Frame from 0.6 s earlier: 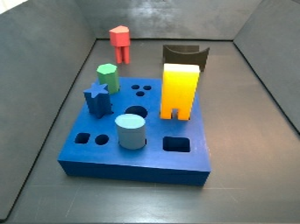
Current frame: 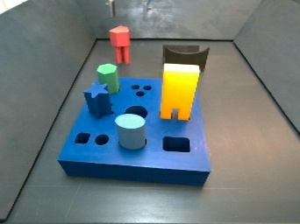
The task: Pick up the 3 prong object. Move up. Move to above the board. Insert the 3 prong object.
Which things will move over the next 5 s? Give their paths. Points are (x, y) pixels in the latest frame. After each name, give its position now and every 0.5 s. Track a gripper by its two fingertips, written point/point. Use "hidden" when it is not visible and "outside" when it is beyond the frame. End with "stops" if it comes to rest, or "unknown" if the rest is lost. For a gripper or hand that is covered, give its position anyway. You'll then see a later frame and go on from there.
red three-prong peg: (120, 44) (120, 44) (120, 44) (120, 44) (120, 43) (120, 43) (121, 34) (124, 19) (128, 8) (133, 1) (133, 0)
gripper: (143, 20)/(115, 18) (135, 34)/(111, 30) (130, 43)/(107, 38) (132, 44)/(110, 39) (127, 42)/(117, 40) (128, 42)/(117, 40) (129, 37)/(119, 35) (129, 18)/(118, 17) outside outside outside

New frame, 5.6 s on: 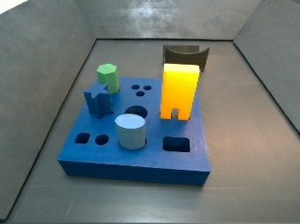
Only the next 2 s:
red three-prong peg: hidden hidden (135, 9) (135, 32) (137, 55)
gripper: outside outside outside (148, 26)/(129, 30) (148, 50)/(130, 54)

